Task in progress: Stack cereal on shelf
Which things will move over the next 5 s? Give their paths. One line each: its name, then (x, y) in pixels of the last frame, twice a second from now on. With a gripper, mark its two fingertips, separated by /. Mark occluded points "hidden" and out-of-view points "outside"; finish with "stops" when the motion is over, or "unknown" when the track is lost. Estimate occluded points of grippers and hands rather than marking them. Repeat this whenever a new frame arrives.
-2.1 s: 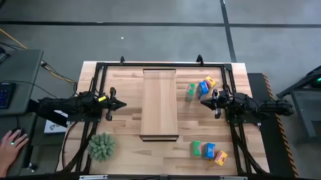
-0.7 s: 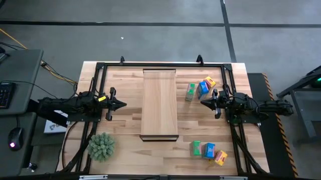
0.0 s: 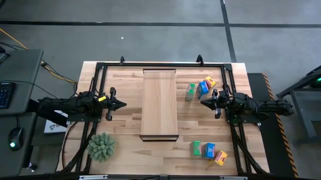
robot's right gripper: (200, 102)/(200, 102) (200, 102)/(200, 102) (200, 102)/(200, 102) (202, 95)/(202, 95) (214, 84)/(214, 84) (200, 81)/(206, 76) (201, 86)/(212, 82) (199, 90)/(210, 87) (198, 92)/(209, 89) (202, 91)/(206, 90) (203, 90)/(207, 88)

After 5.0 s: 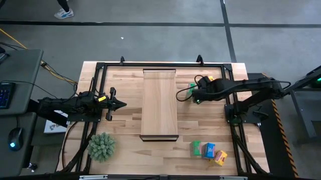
blue cereal box: hidden (181, 82) (171, 74) (171, 75) stops
robot's right gripper: (203, 90)/(207, 88) (179, 85)/(183, 82) (173, 76)/(177, 74) (173, 77)/(177, 75) (172, 78)/(177, 75) (168, 79)/(175, 75) (165, 82)/(172, 78) (172, 84)/(177, 78) (189, 75)/(189, 74) (179, 72)/(179, 72) (173, 72)/(174, 72)

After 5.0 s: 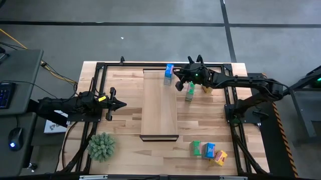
robot's right gripper: (173, 72)/(174, 72) (173, 70)/(173, 70) (173, 68)/(173, 68) (173, 70)/(173, 70) (173, 69)/(173, 69) (191, 74)/(191, 74) (201, 101)/(205, 97) (210, 122)/(218, 121) (208, 141)/(218, 140) (207, 144)/(218, 143) (206, 146)/(217, 145)

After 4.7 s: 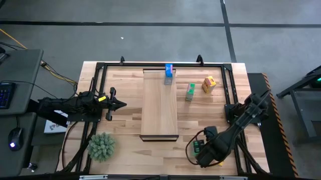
blue cereal box: hidden hidden hidden hidden hidden hidden hidden hidden (185, 120) (154, 96) (166, 85)
green cereal box: (196, 148) (196, 148) (196, 148) (196, 148) (196, 148) (196, 148) (196, 148) (189, 150) (177, 154) stops
robot's right gripper: (205, 146)/(216, 145) (206, 146)/(217, 146) (205, 147)/(217, 147) (205, 149)/(216, 148) (206, 150)/(217, 149) (204, 148)/(215, 147) (207, 148)/(212, 147) (198, 139)/(203, 137) (187, 119)/(191, 116) (157, 95)/(161, 92) (168, 85)/(172, 82)

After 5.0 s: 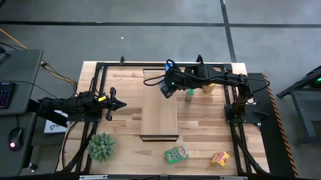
blue cereal box: (166, 85) (160, 87) (159, 84) (157, 81) (156, 80) (156, 80) (156, 80) (156, 80) (156, 80) (156, 79) (154, 78)
robot's right gripper: (168, 85)/(172, 82) (164, 89)/(167, 86) (162, 86)/(165, 82) (160, 87)/(164, 82) (157, 84)/(164, 77) (162, 93)/(167, 84) (174, 100)/(174, 99) (162, 97)/(162, 97) (159, 88)/(159, 88) (157, 88)/(157, 88) (154, 85)/(154, 85)

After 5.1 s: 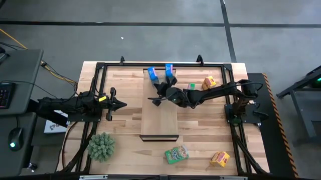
robot's right gripper: (154, 84)/(154, 84) (153, 82)/(153, 82) (154, 88)/(154, 88) (171, 94)/(171, 94) (157, 87)/(157, 87) (156, 81)/(156, 81) (155, 81)/(155, 81) (154, 84)/(154, 84) (179, 100)/(179, 100) (182, 92)/(189, 87) (187, 84)/(199, 81)

